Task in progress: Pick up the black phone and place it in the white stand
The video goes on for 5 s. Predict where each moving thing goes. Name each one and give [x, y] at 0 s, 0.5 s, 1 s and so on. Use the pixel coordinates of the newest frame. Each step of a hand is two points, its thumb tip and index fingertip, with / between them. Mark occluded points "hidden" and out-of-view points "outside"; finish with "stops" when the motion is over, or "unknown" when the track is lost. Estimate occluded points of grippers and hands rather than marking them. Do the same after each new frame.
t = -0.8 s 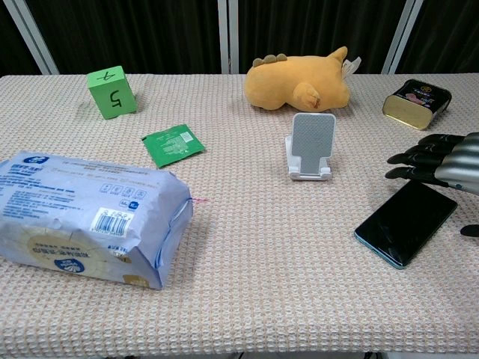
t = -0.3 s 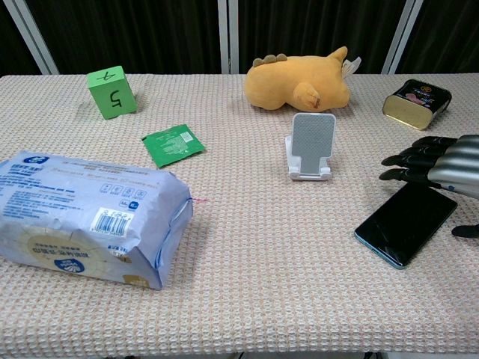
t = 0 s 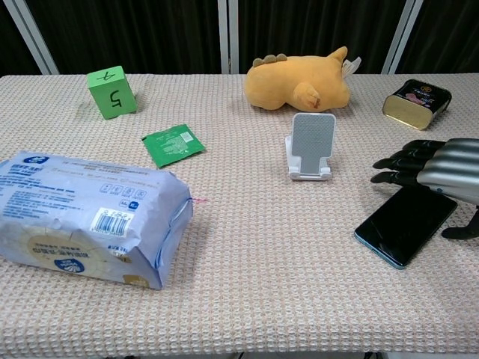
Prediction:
black phone: [406, 223] [406, 223] [411, 226] [401, 224] [413, 185] [409, 134] [373, 79] [345, 89] [331, 100] [321, 111] [318, 118]
silver and black robot hand: [442, 234]/[371, 180] [440, 232]/[374, 186] [444, 233]/[394, 198] [434, 229]/[385, 190] [453, 196]/[403, 150] [453, 136]/[397, 96] [414, 57]/[346, 44] [372, 74]/[314, 74] [356, 90]/[300, 90] [347, 101]/[291, 100] [345, 108]/[288, 108]

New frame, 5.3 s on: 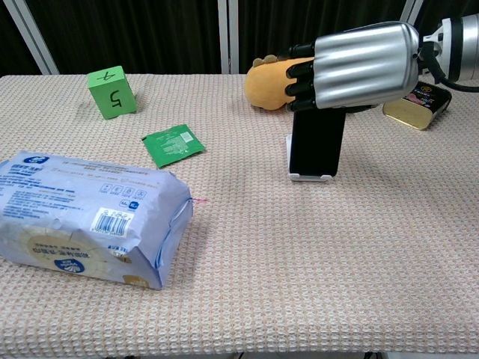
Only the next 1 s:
silver and black robot hand: [345, 110]/[289, 108] [357, 107]/[280, 102] outside

